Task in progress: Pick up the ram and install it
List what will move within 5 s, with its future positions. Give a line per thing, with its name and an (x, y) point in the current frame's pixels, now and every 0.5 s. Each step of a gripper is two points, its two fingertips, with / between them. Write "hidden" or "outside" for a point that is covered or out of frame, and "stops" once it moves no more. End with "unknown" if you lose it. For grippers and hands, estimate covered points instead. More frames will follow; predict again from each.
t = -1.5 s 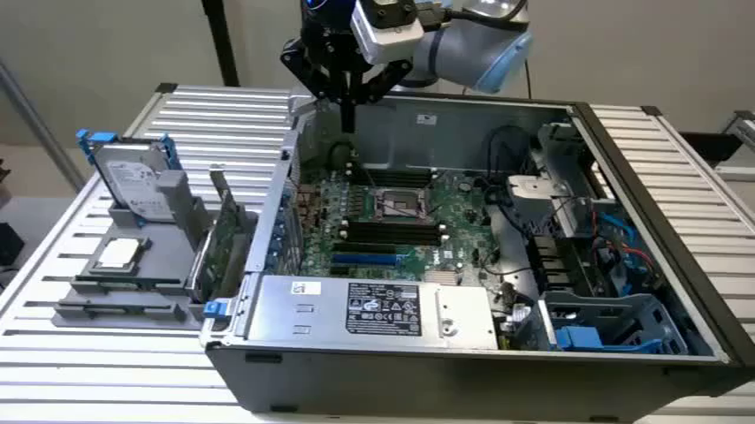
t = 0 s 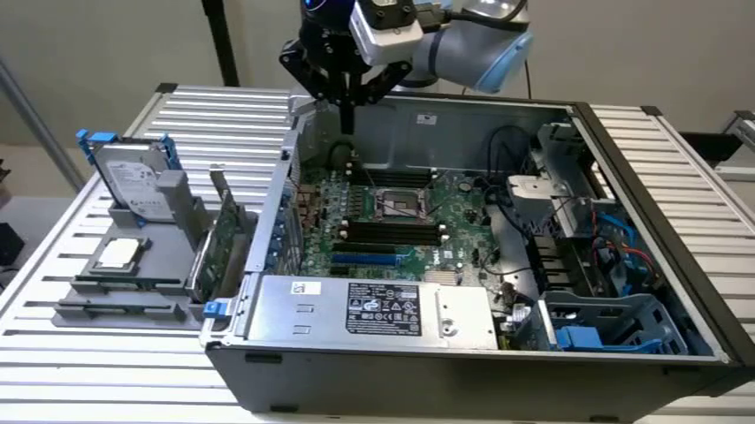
gripper: (349, 127)/(349, 127) (340, 134)/(340, 134) (325, 140)/(325, 140) (307, 145)/(307, 145) (286, 150)/(286, 150) (265, 155)/(265, 155) (242, 159)/(242, 159) (219, 164)/(219, 164) (195, 168)/(195, 168) (171, 173)/(171, 173) (148, 178)/(148, 178)

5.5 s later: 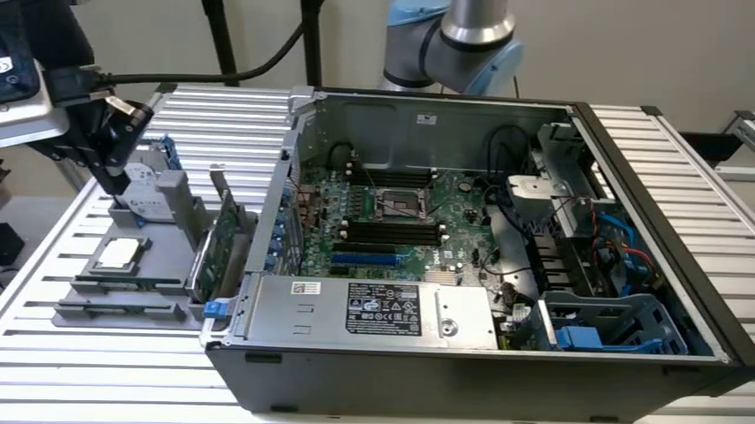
gripper: (126, 183)/(126, 183) (103, 187)/(103, 187) (83, 191)/(83, 191) (71, 194)/(71, 194) stops

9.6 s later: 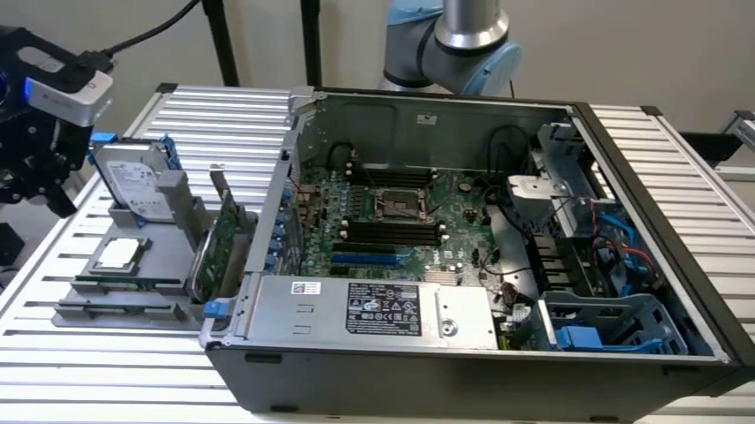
gripper: (67, 206)/(67, 206) (67, 208)/(67, 208) (69, 211)/(69, 211) (71, 215)/(71, 215) (73, 219)/(73, 219) (76, 224)/(76, 224) (80, 230)/(80, 230) (98, 199)/(56, 258) (99, 201)/(57, 260) (102, 206)/(60, 265) (103, 214)/(62, 275)

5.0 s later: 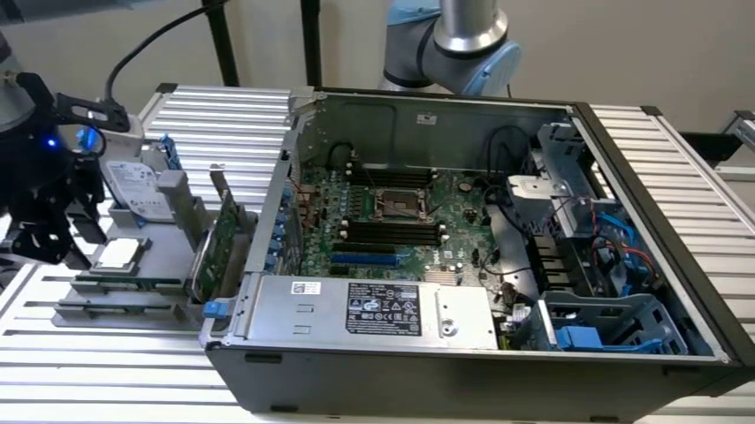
gripper: (103, 214)/(62, 275) (105, 221)/(65, 282) (107, 228)/(68, 289) (110, 234)/(72, 295) (113, 239)/(76, 300) (116, 244)/(79, 305) (118, 249)/(83, 310) (121, 255)/(86, 316) (123, 262)/(89, 324) (125, 266)/(92, 328) (128, 268)/(96, 330)

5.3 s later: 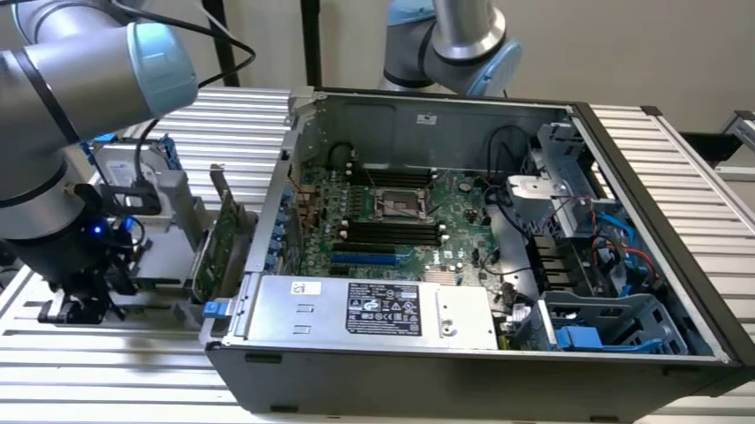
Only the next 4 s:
gripper: (130, 270)/(98, 332) (132, 273)/(101, 334) (122, 307)/(122, 307) stops

